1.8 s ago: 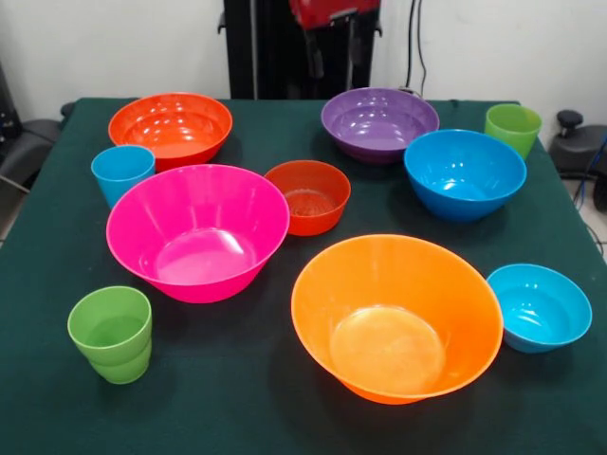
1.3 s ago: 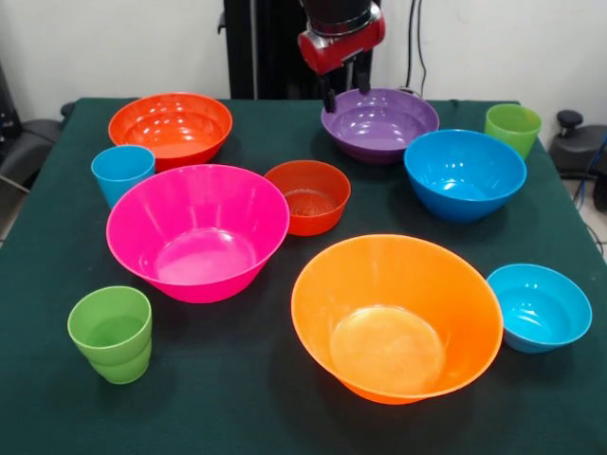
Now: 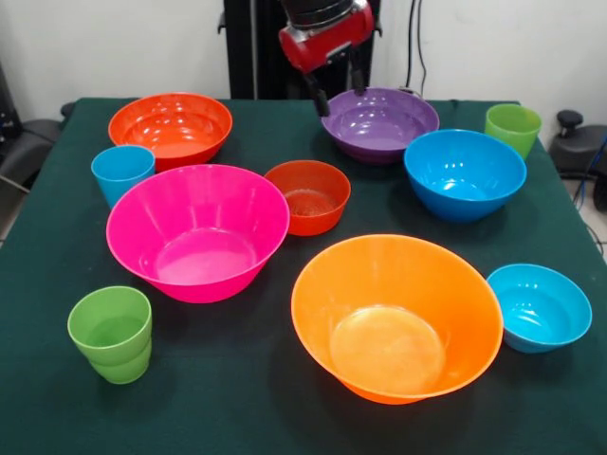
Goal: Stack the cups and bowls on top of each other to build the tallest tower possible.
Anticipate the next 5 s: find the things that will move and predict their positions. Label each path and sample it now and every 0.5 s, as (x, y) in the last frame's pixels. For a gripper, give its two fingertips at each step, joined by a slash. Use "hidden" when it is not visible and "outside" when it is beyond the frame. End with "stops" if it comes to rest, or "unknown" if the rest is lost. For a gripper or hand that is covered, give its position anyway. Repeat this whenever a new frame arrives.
gripper: (360, 94)/(334, 110) (341, 134)/(313, 150) (346, 172)/(321, 191) (346, 190)/(324, 214) (320, 197)/(304, 221) (299, 203)/(287, 226) (243, 234)/(240, 261) (202, 284)/(207, 314) (189, 292)/(193, 323) (189, 250)/(196, 278) (202, 195)/(212, 221)

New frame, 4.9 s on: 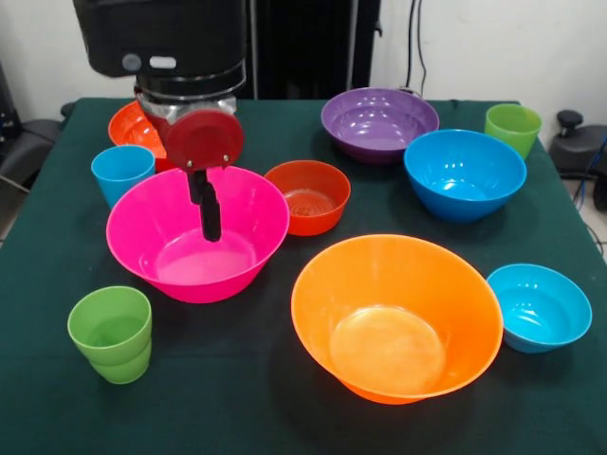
gripper: (202, 203)/(211, 230) (204, 190)/(216, 214) (215, 192)/(225, 217) (232, 166)/(242, 192) (225, 133)/(234, 159) (194, 127)/(200, 153) (172, 126)/(176, 151) (168, 144)/(170, 169) (182, 149)/(185, 174) (186, 157)/(189, 183) (185, 177)/(188, 203)

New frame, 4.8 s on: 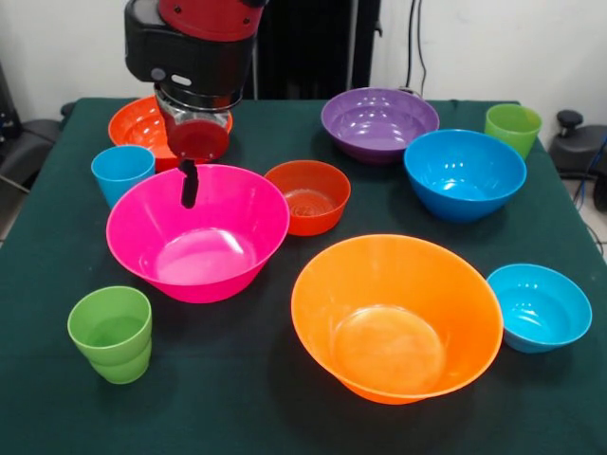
gripper: (187, 167)/(189, 193) (175, 182)/(177, 209) (160, 149)/(161, 177) (134, 102)/(133, 129) (238, 83)/(225, 107) (297, 101)/(271, 118) (377, 120)/(346, 128) (478, 89)/(453, 96) outside/(471, 10) (409, 4)/(382, 13) (365, 14)/(334, 22)

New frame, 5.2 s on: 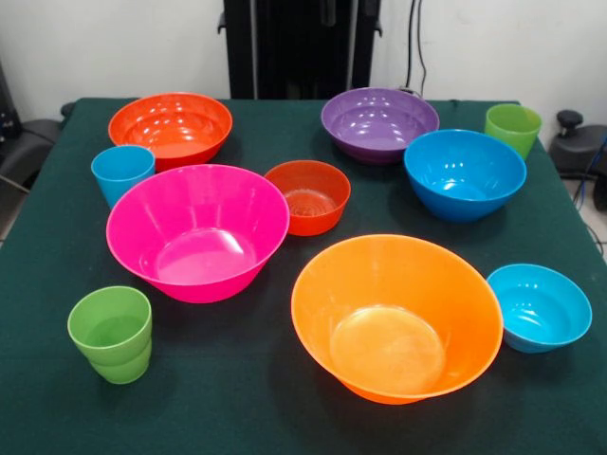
large pink bowl: (197, 233) (197, 233) (197, 233) (197, 233) (197, 233) (197, 233) (197, 233) (197, 233) (197, 233) (193, 237) (176, 236)
gripper: (369, 15)/(338, 23) (339, 30)/(307, 38) (317, 65)/(287, 73) (316, 101)/(289, 110) (320, 117)/(296, 128) (322, 124)/(300, 136) (317, 126)/(295, 139) (308, 141)/(286, 153) (303, 158)/(282, 171) (302, 172)/(280, 184) (298, 190)/(276, 202)

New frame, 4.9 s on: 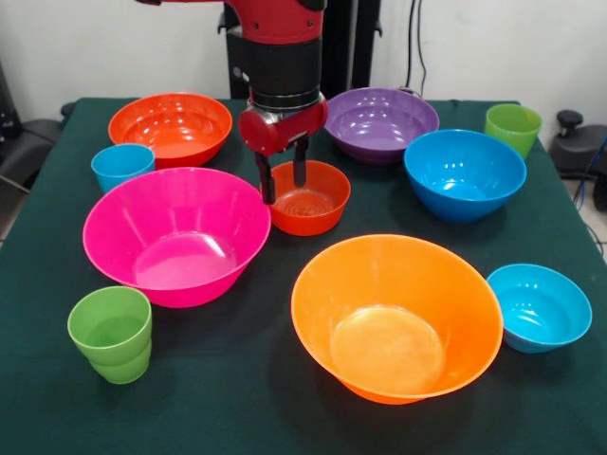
gripper: (299, 187)/(277, 200) (296, 177)/(273, 190) (283, 105)/(257, 116) (274, 87)/(247, 97) (271, 113)/(245, 125) (265, 135)/(241, 147) (270, 148)/(248, 161) (266, 159)/(244, 172) (263, 168)/(243, 180) (270, 178)/(252, 190) (281, 197)/(265, 209)

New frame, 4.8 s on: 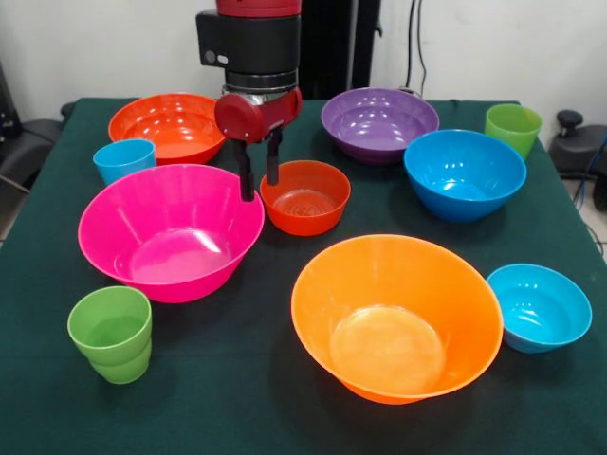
gripper: (274, 184)/(256, 196) (285, 203)/(269, 215) (289, 213)/(273, 225) (300, 195)/(284, 209) (296, 180)/(280, 194) (334, 174)/(306, 188) (371, 164)/(336, 174) (376, 169)/(340, 178) (307, 177)/(270, 185) (251, 197)/(215, 203) (267, 206)/(233, 214)

